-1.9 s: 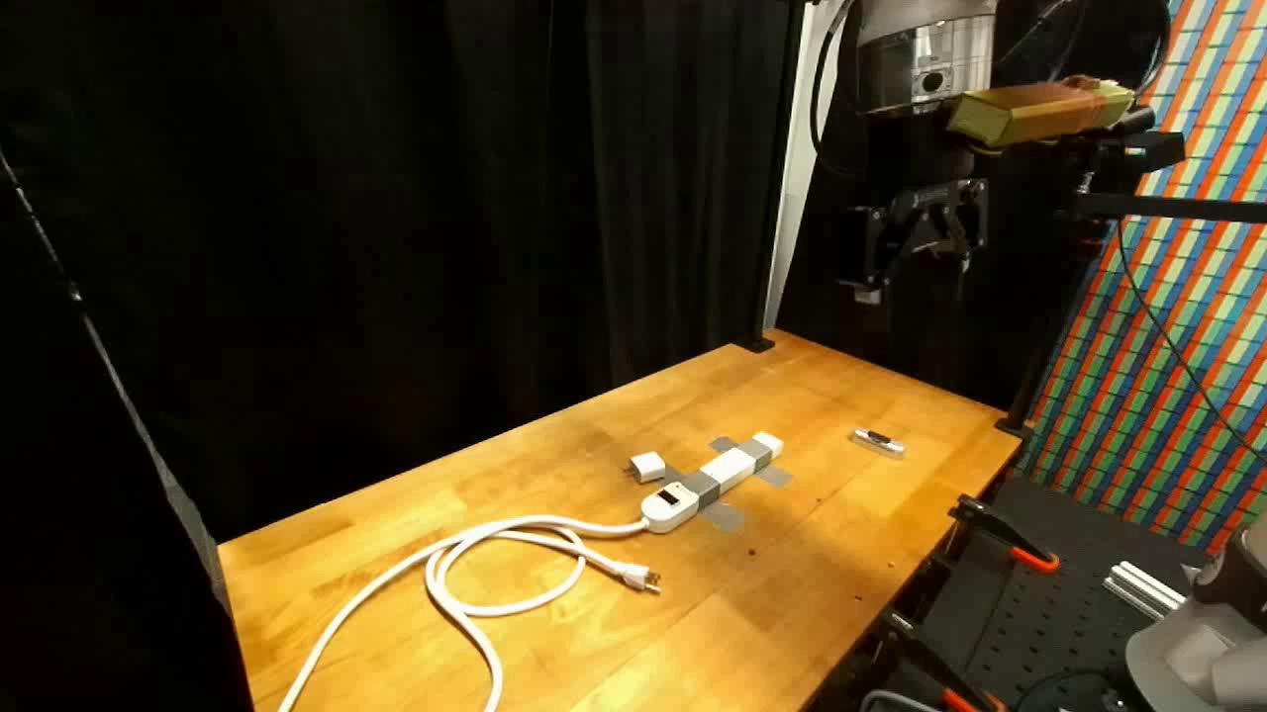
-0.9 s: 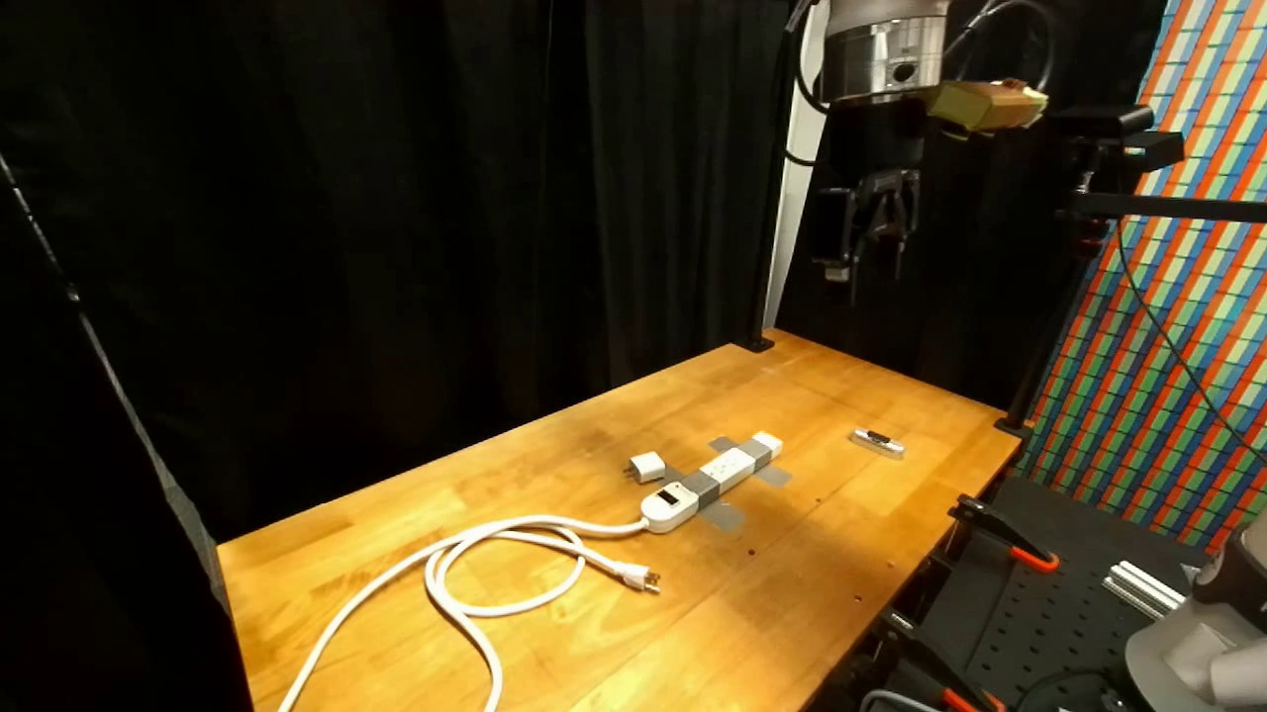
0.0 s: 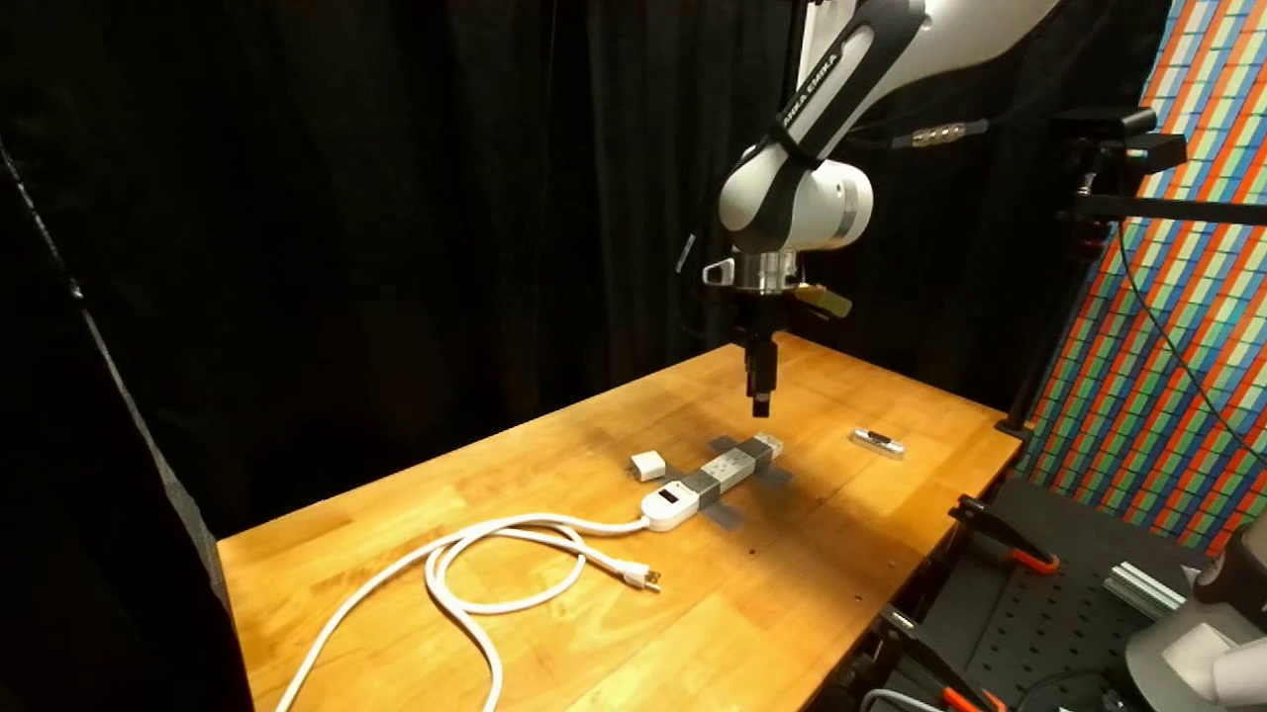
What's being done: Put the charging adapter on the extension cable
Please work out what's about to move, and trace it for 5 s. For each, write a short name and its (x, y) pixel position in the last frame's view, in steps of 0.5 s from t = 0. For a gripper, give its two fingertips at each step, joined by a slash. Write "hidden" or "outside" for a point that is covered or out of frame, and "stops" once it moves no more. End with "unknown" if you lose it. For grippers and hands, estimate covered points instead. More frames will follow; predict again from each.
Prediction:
gripper: (749, 393)/(757, 409) (745, 408)/(757, 424) (728, 415)/(733, 426) (684, 437)/(686, 456) (650, 429)/(657, 463) (648, 439)/(657, 465) (667, 435)/(686, 469) (664, 447)/(695, 465) (676, 444)/(712, 445) (638, 446)/(662, 459) (637, 450)/(661, 465)

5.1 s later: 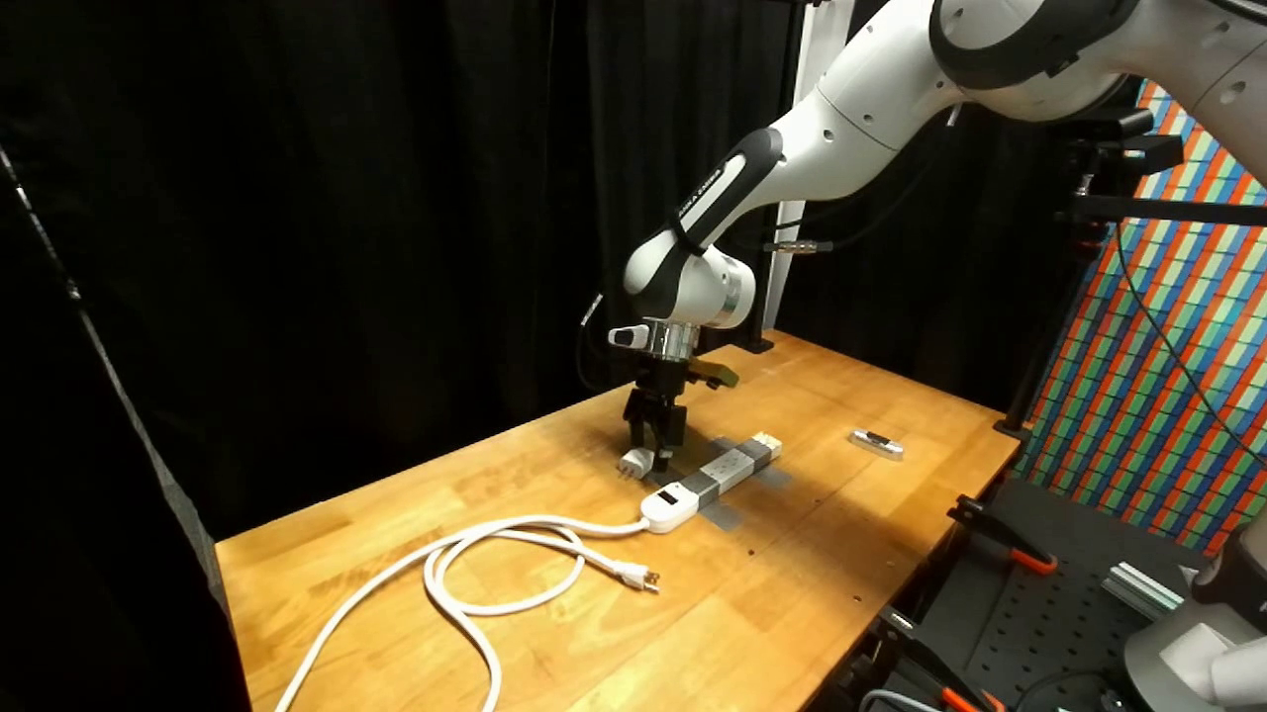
gripper: (637, 450)/(661, 465) (636, 449)/(661, 464) (607, 438)/(646, 454) (590, 428)/(631, 449) (590, 426)/(618, 458) (608, 411)/(621, 447) (632, 390)/(629, 428) (654, 398)/(645, 437) (684, 392)/(669, 431) (661, 391)/(650, 429) (618, 360)/(619, 395)

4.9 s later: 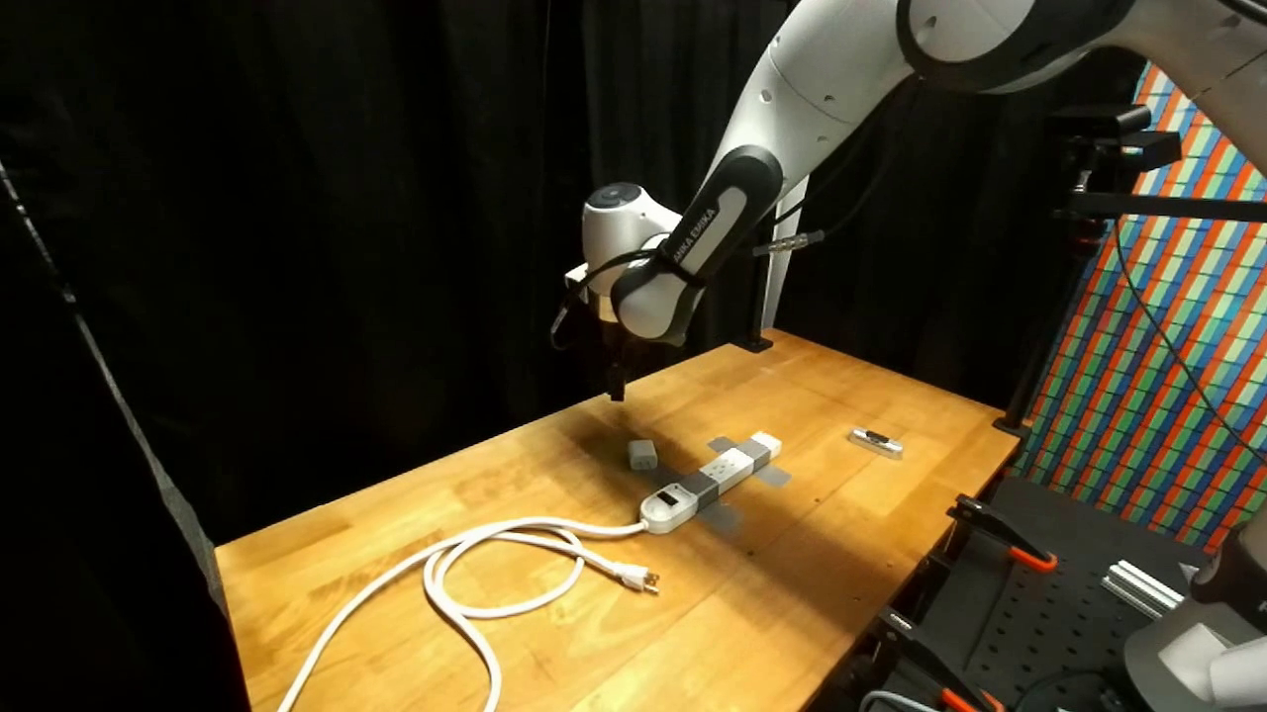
gripper: (622, 360)/(621, 395) (603, 401)/(618, 432) (604, 437)/(638, 460) (613, 448)/(653, 463) (618, 435)/(667, 439) (634, 410)/(684, 406) (632, 413)/(682, 410) (621, 431)/(670, 426) (631, 450)/(674, 441) (639, 455)/(663, 450) (628, 450)/(668, 443)

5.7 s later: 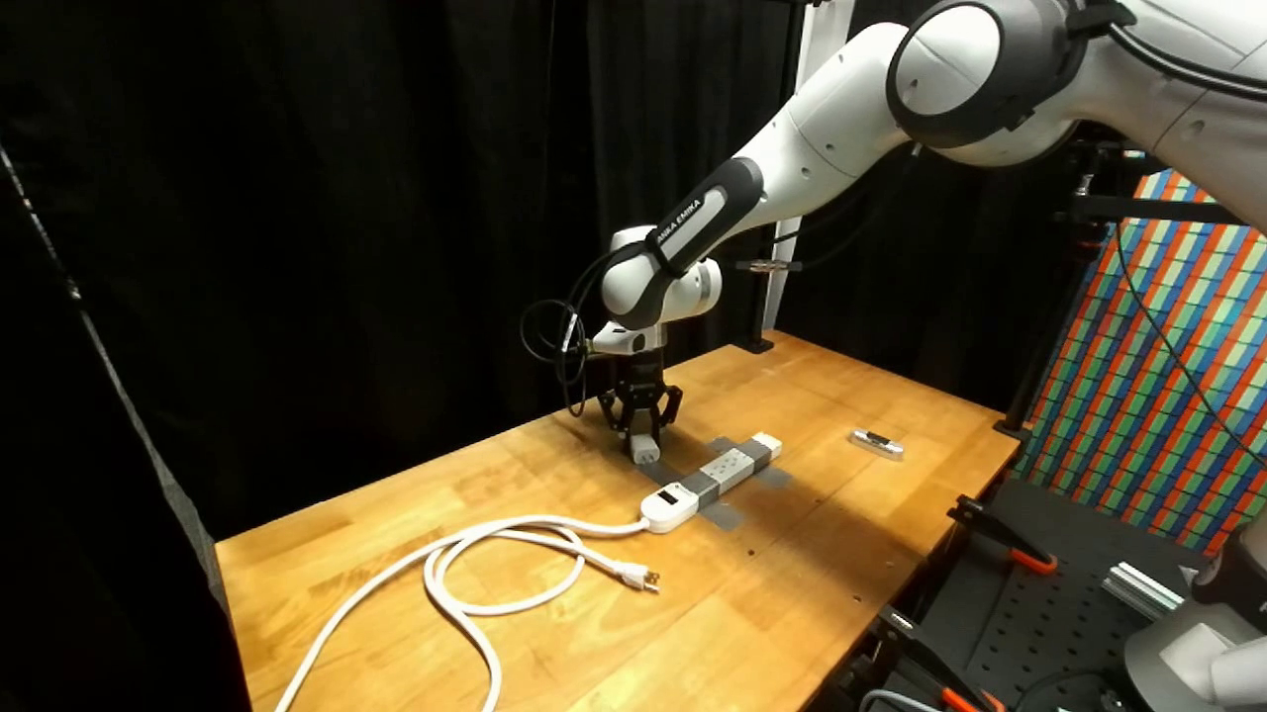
white charging adapter: (643, 449) (658, 403) (716, 355) (758, 351) (769, 377) (780, 402) (780, 414) (777, 422) stops
gripper: (632, 446)/(655, 442) (639, 402)/(661, 402) (708, 350)/(729, 349) (744, 357)/(765, 360) (749, 386)/(769, 393) (768, 398)/(789, 405) (763, 408)/(785, 414) stops

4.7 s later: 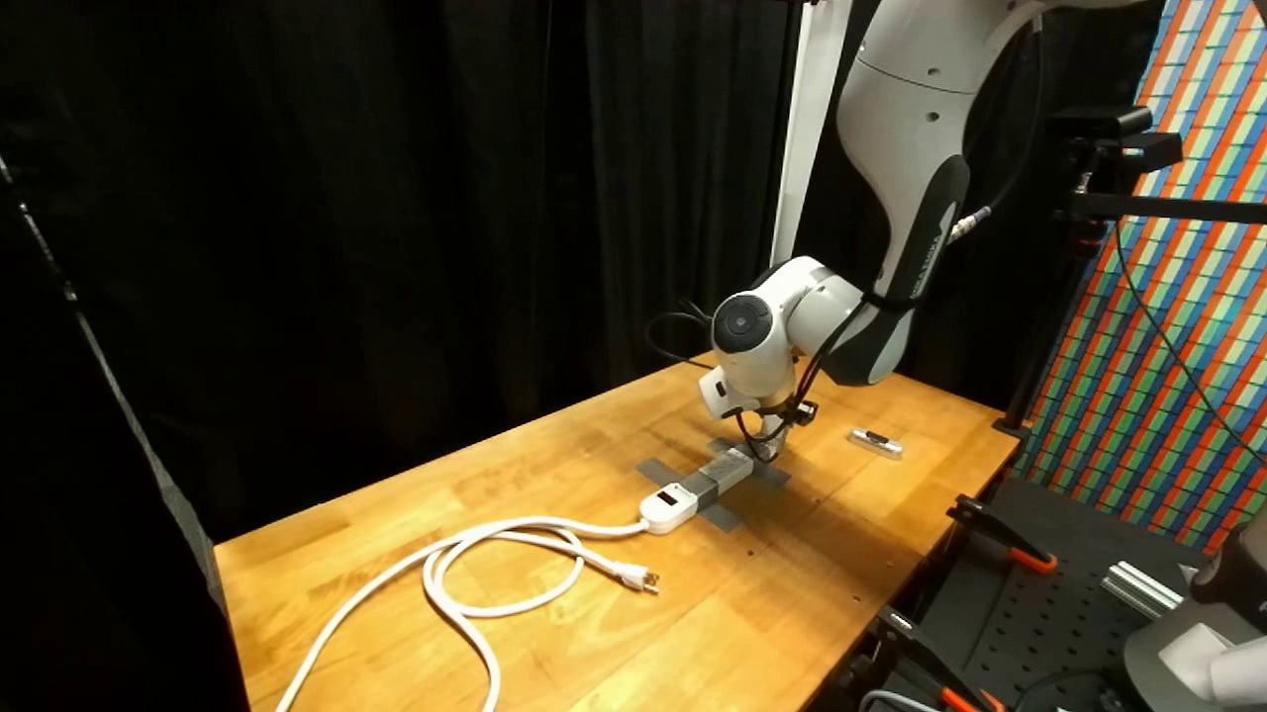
white charging adapter: (774, 427) (771, 431) (754, 424) (726, 411) (721, 415) (722, 416) (729, 422) (726, 438) (725, 441) (730, 442) (736, 445)
gripper: (759, 411)/(783, 419) (755, 414)/(779, 421) (749, 415)/(774, 423) (703, 393)/(728, 404) (724, 425)/(750, 430) (706, 397)/(730, 401) (723, 412)/(748, 415) (711, 426)/(736, 432) (712, 428)/(737, 433) (714, 427)/(740, 433) (726, 431)/(751, 439)

